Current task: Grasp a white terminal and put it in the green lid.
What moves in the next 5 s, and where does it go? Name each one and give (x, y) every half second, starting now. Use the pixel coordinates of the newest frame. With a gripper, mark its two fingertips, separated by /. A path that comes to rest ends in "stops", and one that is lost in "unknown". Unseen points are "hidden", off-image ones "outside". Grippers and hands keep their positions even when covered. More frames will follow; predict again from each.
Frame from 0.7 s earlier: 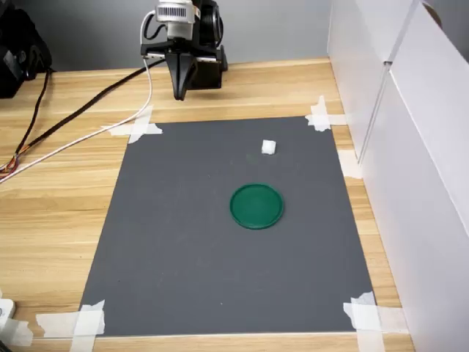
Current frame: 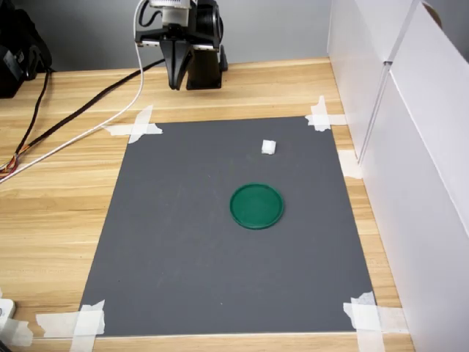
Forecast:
white terminal block: (269, 147) (269, 147) (269, 147) (269, 147) (269, 147) (269, 147) (269, 147) (269, 147) (271, 145) (280, 135) (289, 125)
gripper: (175, 88)/(175, 88) (170, 89)/(170, 89) (183, 117)/(183, 117) (234, 115)/(234, 115) (273, 106)/(272, 107) (276, 101)/(266, 125) (274, 111)/(265, 138) (267, 124)/(261, 149) (272, 132)/(266, 158) (271, 139)/(268, 151) (291, 119)/(285, 131)

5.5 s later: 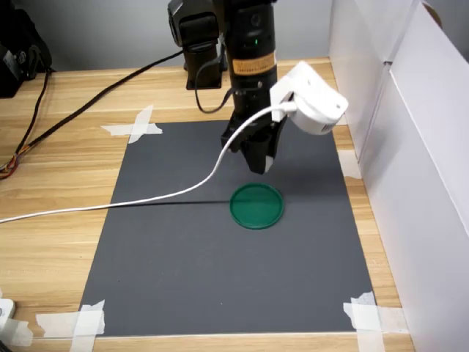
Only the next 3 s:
white terminal block: (264, 163) (251, 197) (249, 201) stops
gripper: (269, 157)/(258, 171) (257, 187)/(247, 201) (260, 183)/(242, 209) (278, 128)/(260, 137) (177, 69)/(177, 69) (149, 34)/(149, 34) (165, 58)/(165, 58)

